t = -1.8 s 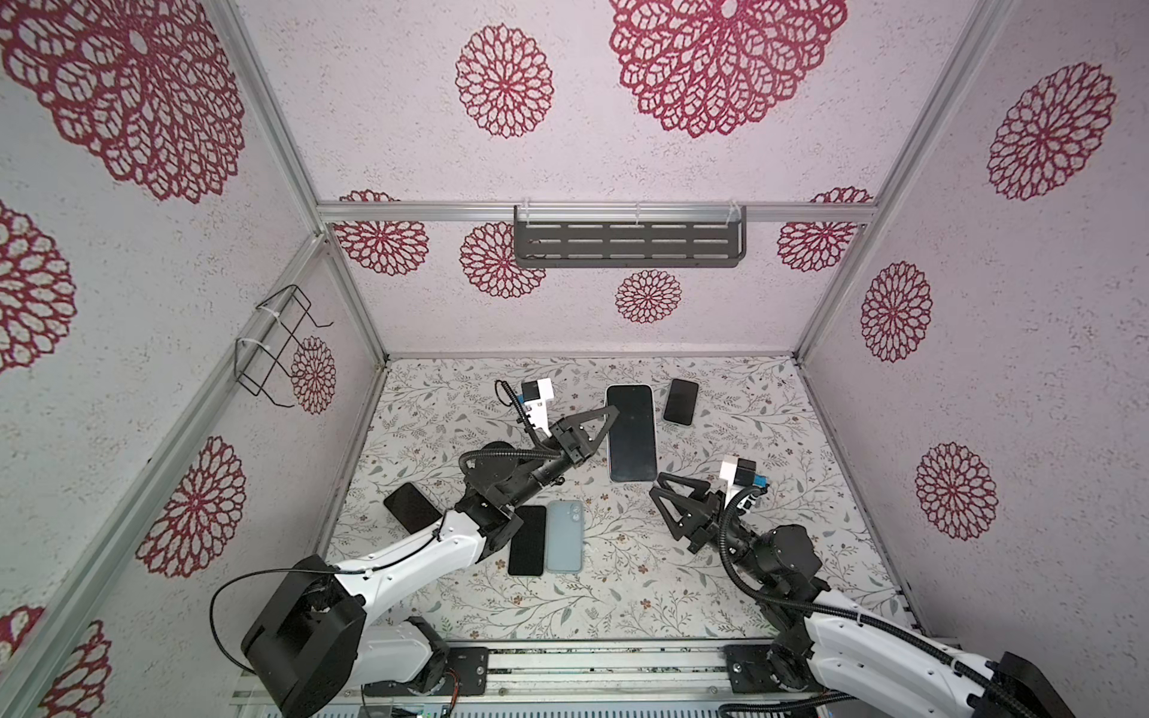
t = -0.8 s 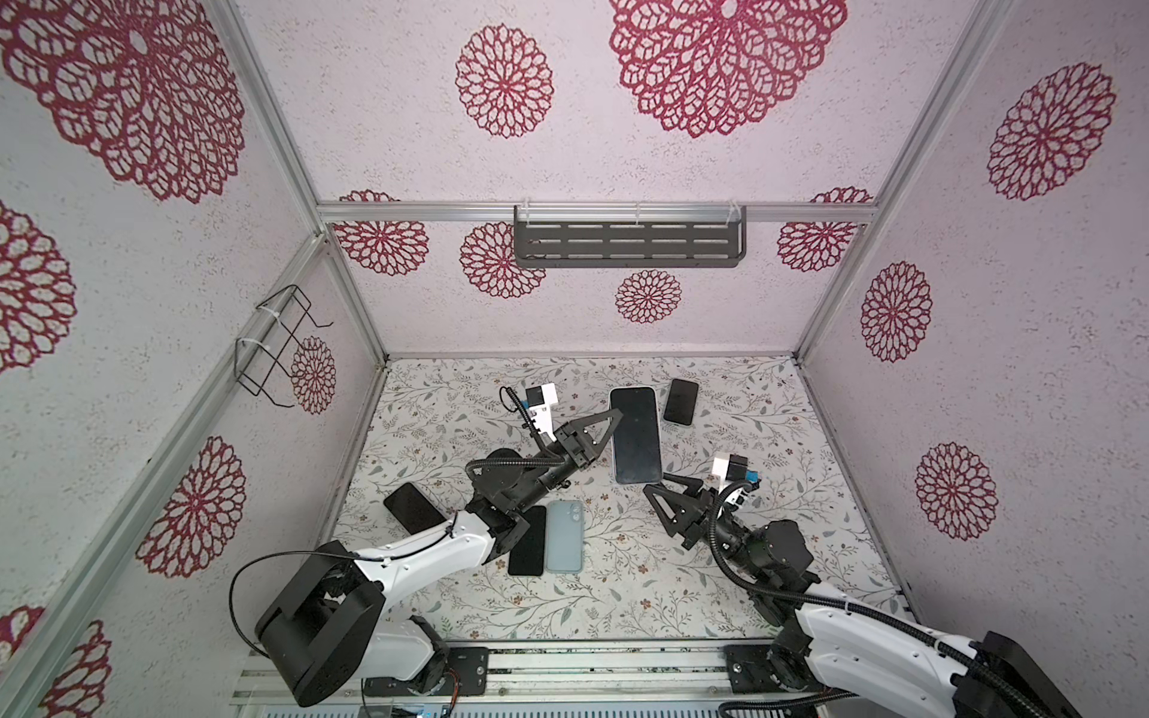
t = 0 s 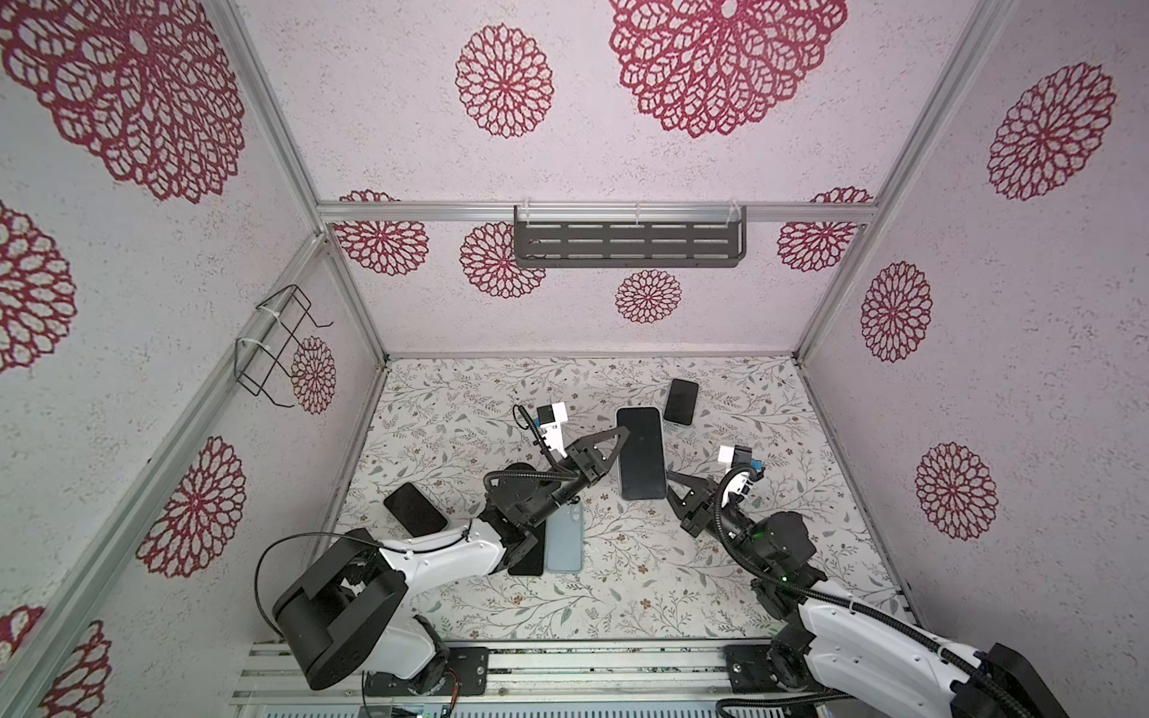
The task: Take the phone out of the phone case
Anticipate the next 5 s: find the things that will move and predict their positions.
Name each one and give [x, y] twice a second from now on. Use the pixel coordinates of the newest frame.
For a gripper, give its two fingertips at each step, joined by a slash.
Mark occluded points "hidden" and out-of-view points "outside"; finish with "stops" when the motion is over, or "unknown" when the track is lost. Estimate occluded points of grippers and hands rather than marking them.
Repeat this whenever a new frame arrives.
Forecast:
black phone: [641, 452] [641, 485] [647, 524] hidden [644, 519] [630, 520] [615, 530] [618, 530] [620, 532] [621, 535] [601, 533]
light blue phone case: [641, 452] [641, 485] [649, 524] hidden [661, 515] [654, 517] [654, 520] [656, 519] [659, 518] [663, 517] [636, 522]
robot's left gripper: [627, 435]/[629, 433] [608, 475]/[633, 459] [627, 497]/[671, 504] [619, 526]/[657, 547] [641, 527]/[652, 534] [628, 529]/[632, 532] [616, 542]/[618, 545] [624, 548]/[627, 551] [628, 551]/[633, 556] [613, 547]/[638, 568] [547, 522]/[594, 539]
robot's right gripper: [655, 474]/[655, 473] [658, 502]/[659, 502] [657, 525]/[658, 525] [655, 526]/[656, 526] [654, 526]/[655, 526] [669, 536]/[670, 536] [674, 541]/[675, 542] [672, 540]/[673, 540] [685, 538]/[687, 539] [679, 536]/[681, 536] [651, 538]/[653, 538]

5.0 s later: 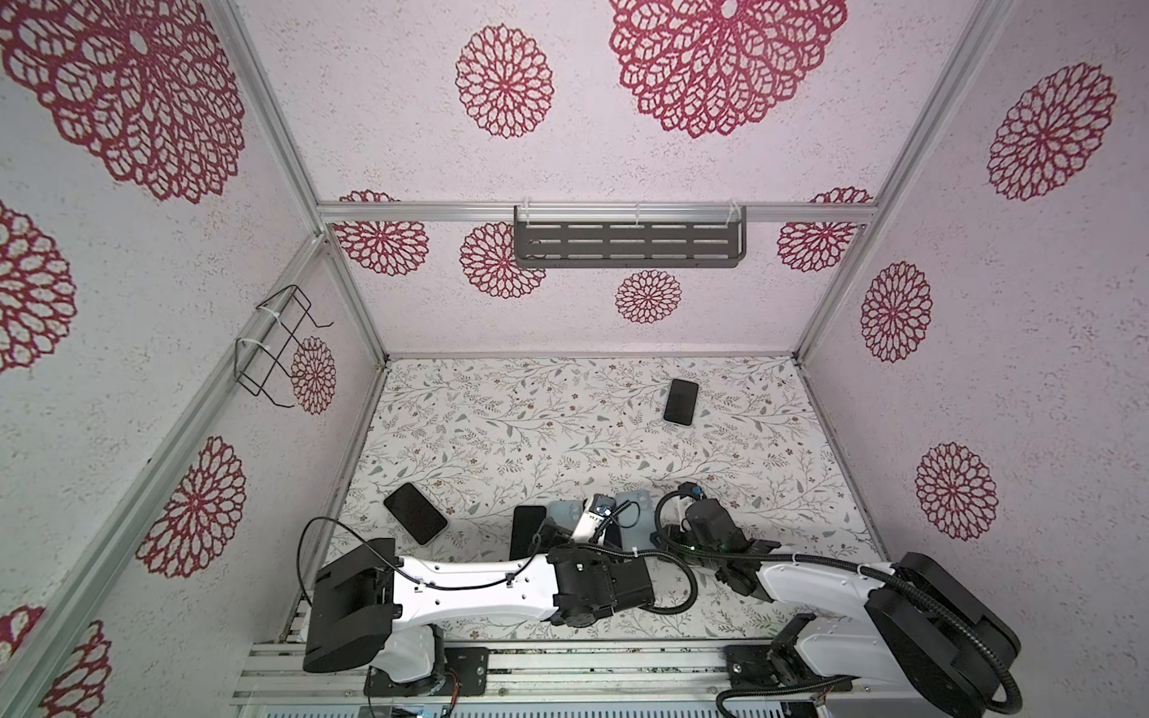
black phone in pale case: [680, 400] [680, 400] [680, 400] [680, 400] [680, 403] [685, 433] [667, 460] [651, 469] [636, 466] [622, 434] [629, 433]
robot's left gripper: [547, 522]/[594, 539] [525, 498]/[577, 504] [578, 462]/[623, 467] [581, 467]/[625, 473] [566, 452]/[607, 449] [579, 434]/[612, 419] [611, 445]/[640, 426] [630, 455]/[649, 442] [628, 461]/[632, 459] [606, 410]/[608, 408] [611, 415]/[611, 413]
robot's right gripper: [651, 538]/[653, 538] [642, 522]/[679, 527] [671, 414]/[710, 423] [663, 407]/[700, 413] [668, 407]/[697, 411] [674, 438]/[704, 442] [654, 476]/[680, 478] [639, 472]/[662, 471] [640, 473]/[656, 473] [662, 461]/[672, 460] [649, 472]/[649, 469]

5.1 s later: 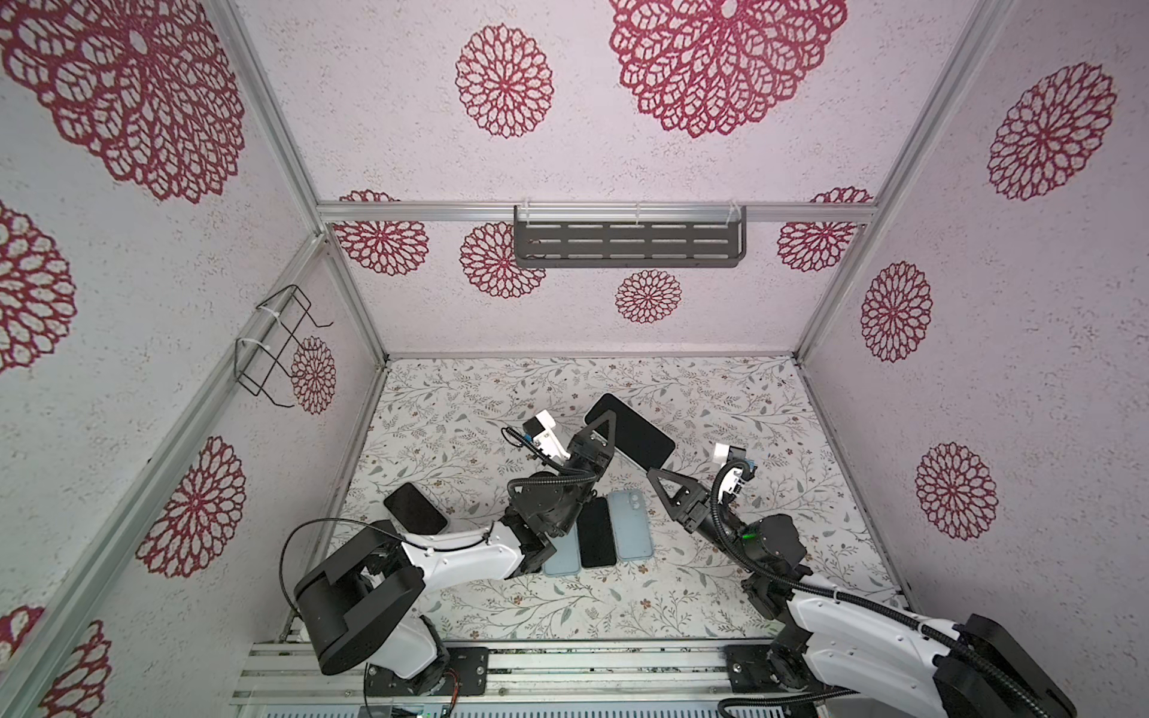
black phone in pale case: [630, 433] [634, 431] [638, 429] [640, 428] [641, 427] [610, 422] [609, 422] [612, 422] stops
robot's left gripper: [612, 415]/[613, 413] [614, 416]/[615, 414] [617, 413]/[618, 411] [628, 397]/[628, 394] [626, 406]/[627, 403] [596, 401]/[596, 398] [593, 400]/[594, 397] [595, 401]/[596, 399] stops
robot's right gripper: [649, 472]/[649, 469] [650, 470]/[650, 469] [652, 469]/[652, 468] [656, 452]/[659, 450] [687, 464]/[690, 463] [663, 478]/[684, 461] [636, 490]/[641, 474] [631, 481]/[632, 469] stops

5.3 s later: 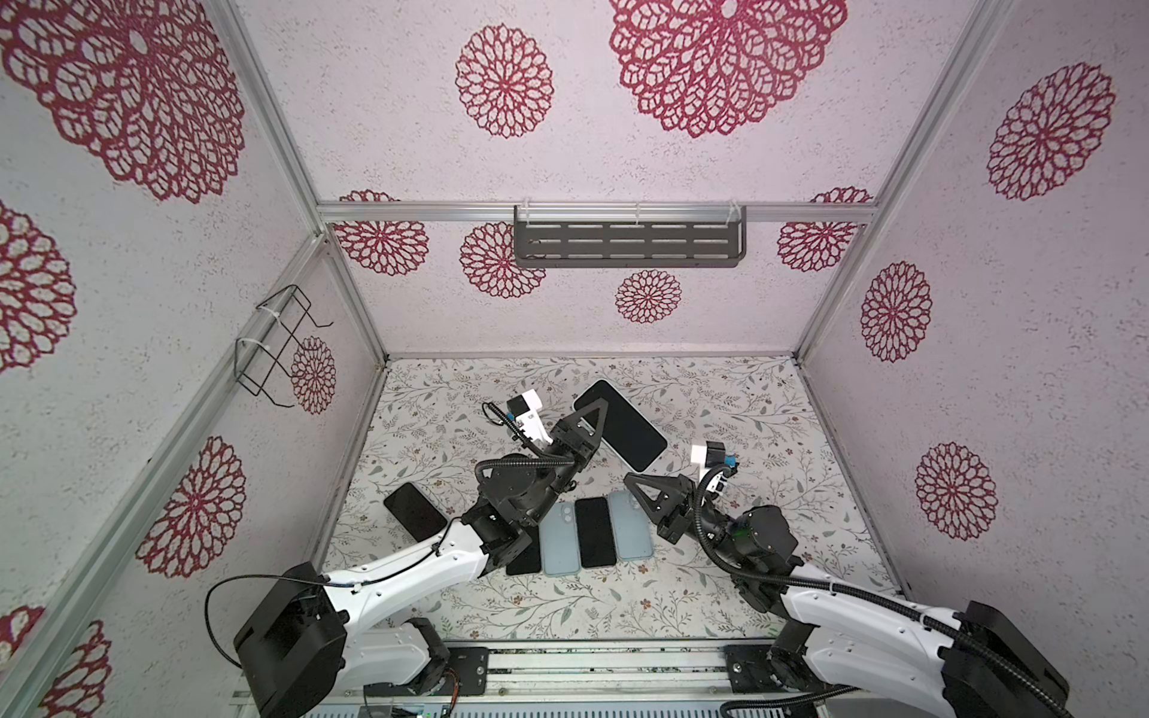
black phone in pale case: [621, 425] [625, 427] [628, 429] [628, 431] [630, 429] [632, 428] [637, 434] [619, 445] [605, 460] [611, 474] [616, 480]
robot's left gripper: [605, 405]/[606, 403] [608, 406]/[609, 404] [613, 409]/[614, 407] [614, 408]/[614, 406] [614, 408]/[614, 406] [614, 409]/[615, 407] [625, 411]/[626, 409] [592, 379]/[595, 378] [618, 437]/[621, 440] [625, 455]/[627, 459] [632, 461]/[633, 465]
robot's right gripper: [626, 477]/[626, 476] [630, 490]/[634, 476] [632, 488]/[632, 475] [634, 482]/[634, 476] [636, 477]/[636, 475] [634, 478]/[635, 475] [655, 467]/[658, 464] [684, 497]/[704, 474] [640, 519]/[651, 494] [629, 534]/[633, 506] [623, 532]/[624, 506]

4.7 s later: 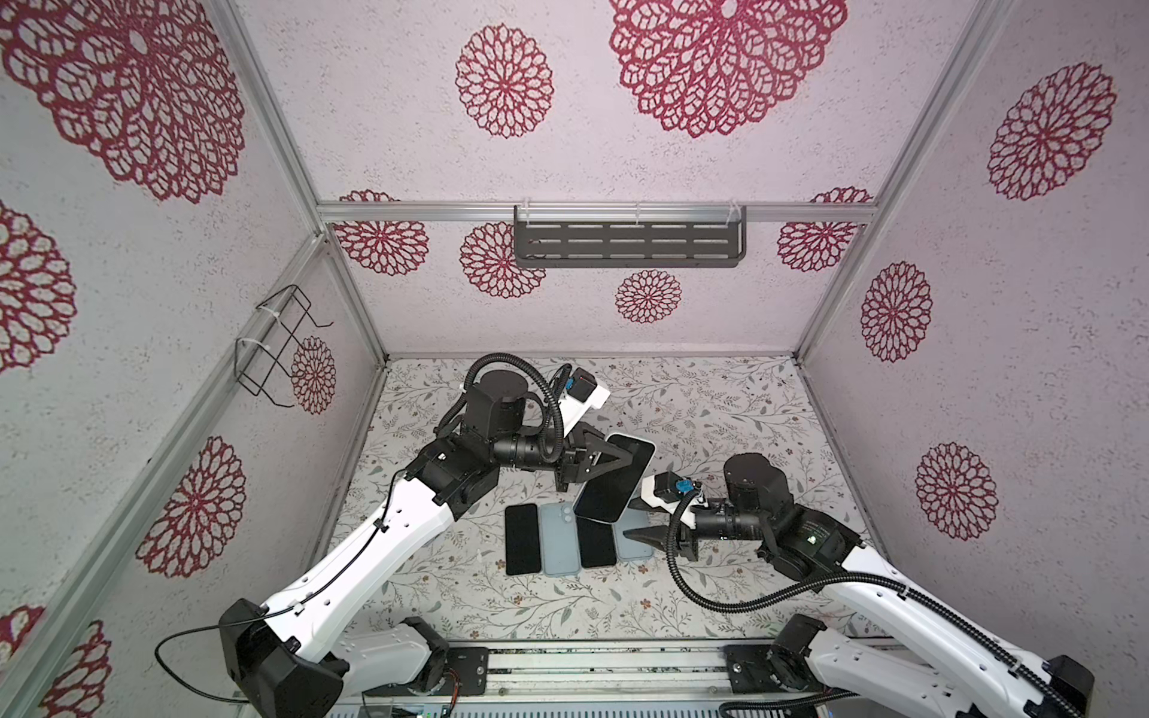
black phone in pale case: [614, 477] [618, 481] [618, 481] [618, 481] [619, 482] [619, 483] [622, 473] [626, 459] [628, 456] [624, 456] [617, 453]
robot's left gripper: [629, 456]/[631, 460] [633, 460]/[635, 465] [634, 459]/[635, 463] [634, 461]/[635, 466] [634, 458]/[636, 463] [635, 460]/[636, 465] [640, 451]/[641, 455] [648, 436]/[649, 439] [656, 421]/[657, 423] [663, 432]/[665, 433] [626, 415]/[628, 416]
robot's right gripper: [625, 533]/[628, 506] [621, 530]/[623, 508] [618, 527]/[620, 506] [618, 525]/[618, 508] [618, 523]/[618, 508] [619, 523]/[619, 514] [618, 518]/[619, 509] [616, 498]/[617, 490] [624, 486]/[626, 478] [632, 480]/[634, 477] [650, 477]/[666, 457]

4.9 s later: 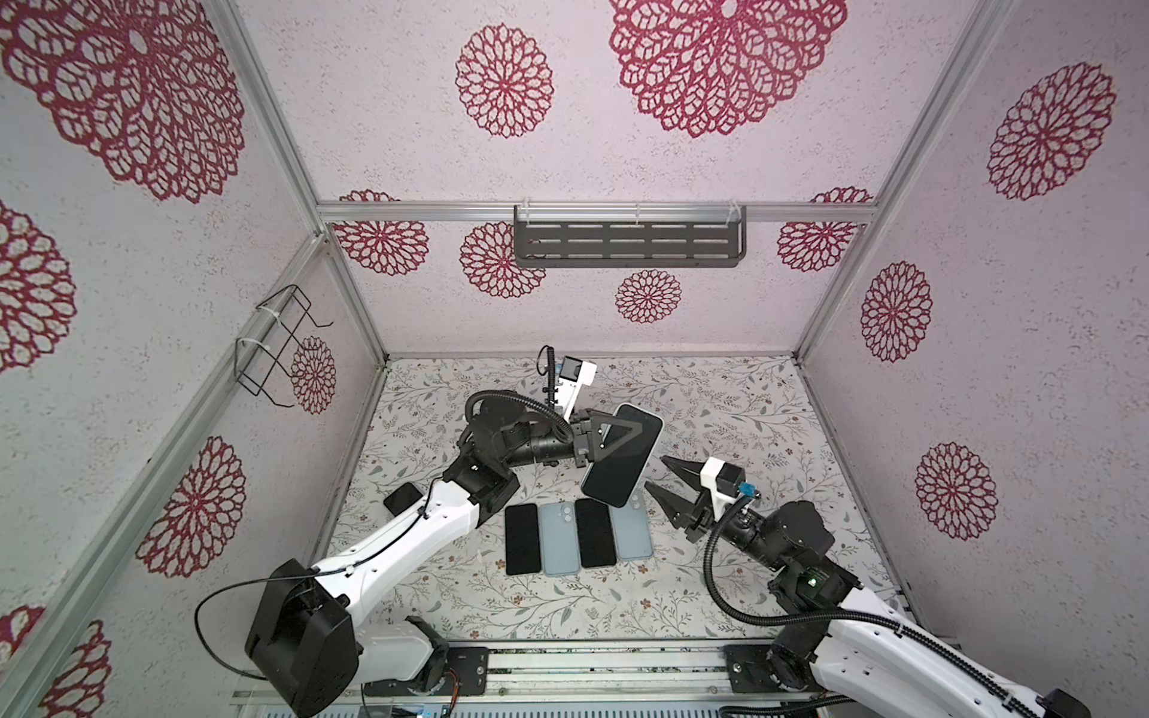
black phone in pale case: [621, 456] [602, 439] [597, 433] stops
robot's left gripper: [638, 424]/[639, 426] [600, 405]/[601, 403] [593, 401]/[592, 398] stops
robot's right gripper: [645, 484]/[661, 460] [650, 464]/[659, 457] [639, 469]/[641, 467] [633, 470]/[633, 468] [631, 471]/[629, 468] stops

